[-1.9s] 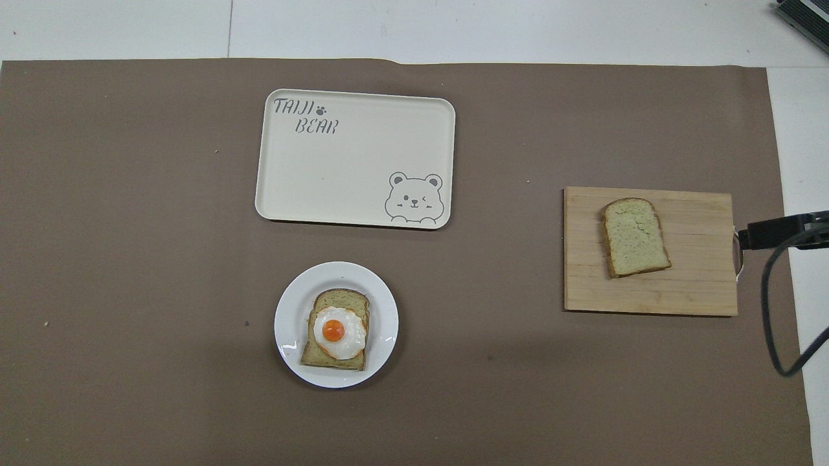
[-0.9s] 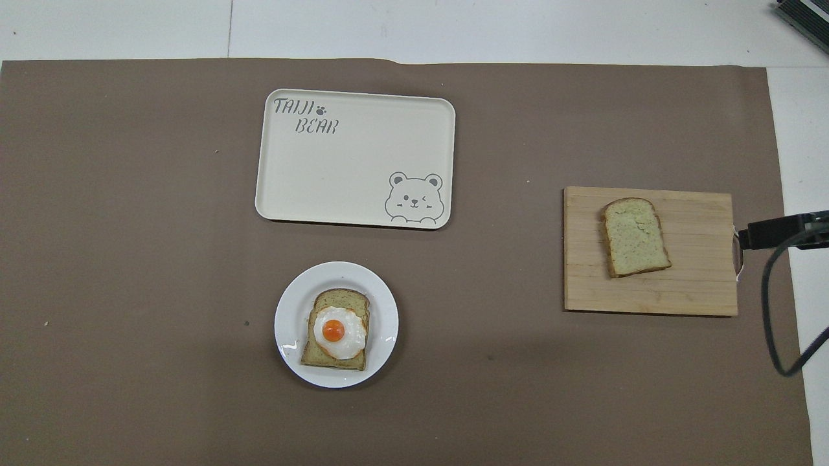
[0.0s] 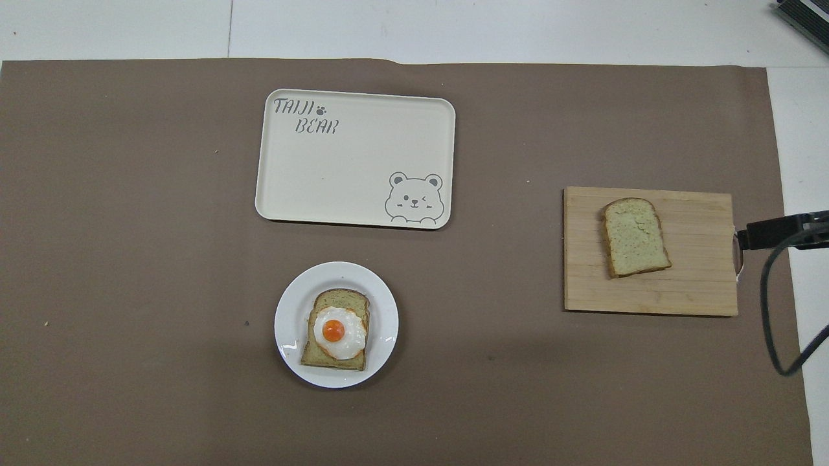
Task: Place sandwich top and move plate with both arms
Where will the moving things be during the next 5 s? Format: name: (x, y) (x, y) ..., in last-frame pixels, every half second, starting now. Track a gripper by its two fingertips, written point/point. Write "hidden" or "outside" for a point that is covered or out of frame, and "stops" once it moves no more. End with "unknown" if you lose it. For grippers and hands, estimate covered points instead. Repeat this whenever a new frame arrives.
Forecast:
robot's right gripper: (820, 234)/(744, 239) (820, 234)/(744, 240) (821, 234)/(745, 239) (821, 234)/(745, 239) (822, 235)/(746, 239) (822, 235)/(747, 239) (824, 235)/(748, 239) (824, 235)/(748, 240) (811, 239)/(738, 243) (782, 229)/(715, 234) (744, 215)/(687, 221)

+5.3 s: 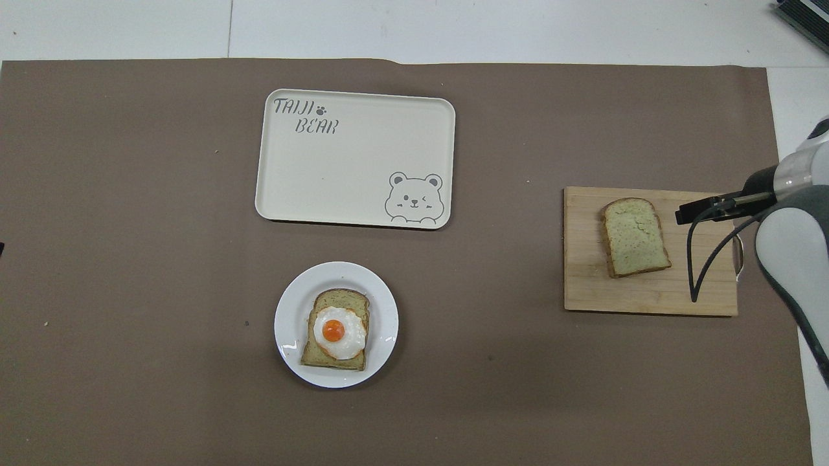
plain bread slice: (636, 237) (636, 237) (636, 237) (636, 237) (636, 237) (636, 237) (636, 237) (636, 236) (637, 235) (638, 256) (597, 270)
robot's right gripper: (730, 209)/(678, 217) (709, 216)/(662, 227) (685, 222)/(643, 231) (682, 229)/(642, 238) (677, 233)/(638, 242) (657, 236)/(641, 240) (655, 236)/(651, 237) (655, 236)/(652, 237) (662, 230)/(659, 231) (664, 252)/(661, 253) (633, 265)/(629, 265)

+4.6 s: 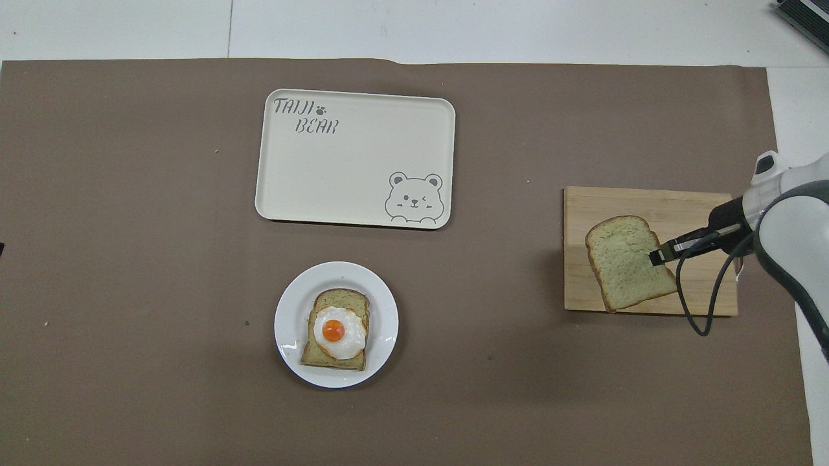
plain bread slice: (630, 263) (584, 273) (508, 281) (430, 295) (371, 310) (333, 323) (329, 328) stops
robot's left gripper: outside outside outside outside outside outside (5, 253)/outside (0, 254)/outside (0, 255)/outside outside (51, 257)/outside
robot's right gripper: (655, 258)/(652, 258) (615, 268)/(612, 269) (531, 282)/(527, 282) (452, 298)/(448, 298) (381, 314)/(377, 314) (359, 324)/(355, 324) (355, 332)/(349, 332) (386, 316)/(352, 318) (446, 272)/(398, 276) (537, 249)/(486, 243) (591, 232)/(537, 219)

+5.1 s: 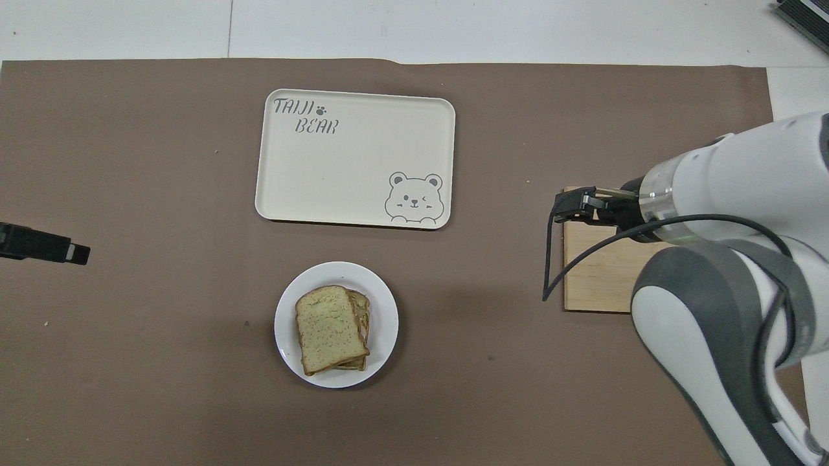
plain bread slice: (330, 330) (330, 330) (330, 330) (330, 330) (330, 330) (330, 330) (330, 330) (331, 330) (336, 330) (342, 317) (348, 272)
round white plate: (337, 324) (337, 324) (337, 324) (337, 324) (337, 324) (337, 324) (337, 324) (338, 324) (341, 325) (344, 312) (348, 267)
bread slice with fried egg: (335, 330) (335, 330) (335, 330) (335, 330) (335, 330) (335, 330) (335, 330) (336, 330) (340, 330) (343, 317) (347, 274)
robot's left gripper: (79, 254)/(21, 247) (155, 273)/(111, 272) (210, 290)/(181, 290) (242, 318)/(223, 315) (276, 325)/(259, 323) (284, 333)/(268, 331) (291, 333)/(276, 332) (293, 334)/(278, 333) (292, 333)/(290, 333) (293, 324)/(292, 324) (299, 277)/(298, 277)
robot's right gripper: (612, 230)/(556, 216) (677, 219)/(611, 205) (793, 226)/(719, 202) outside/(769, 216) outside/(753, 227) outside/(757, 237) outside/(760, 244) outside/(763, 244) outside/(764, 244) outside/(775, 250) outside/(774, 248)

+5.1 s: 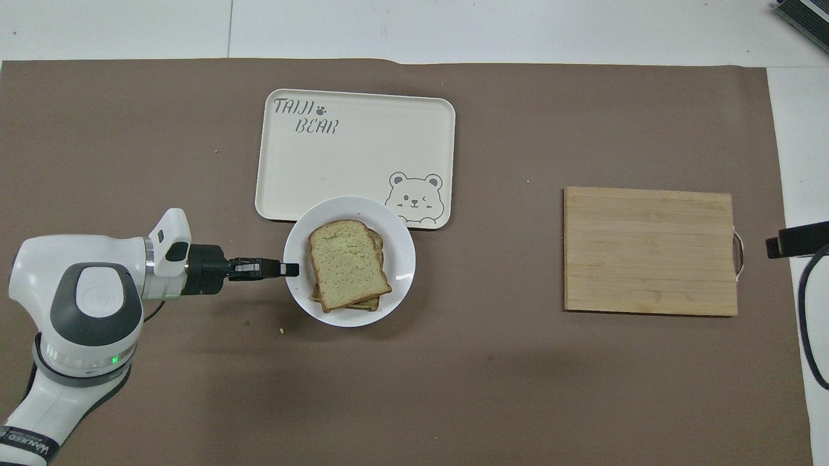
plain bread slice: (348, 265) (316, 200) (314, 165) (334, 164) (360, 169) (369, 167) (356, 172) (350, 173) stops
round white plate: (348, 260) (318, 198) (315, 166) (334, 166) (363, 169) (373, 167) (364, 172) stops
bread slice with fried egg: (347, 268) (317, 205) (315, 172) (332, 172) (360, 177) (370, 175) (361, 179) stops
robot's left gripper: (296, 268)/(295, 268) (260, 201)/(259, 202) (264, 167)/(263, 167) (284, 167)/(283, 168) (314, 174)/(312, 174) (325, 172)/(324, 173) (308, 178)/(285, 177) (235, 168)/(190, 157) (125, 161)/(63, 143) outside outside

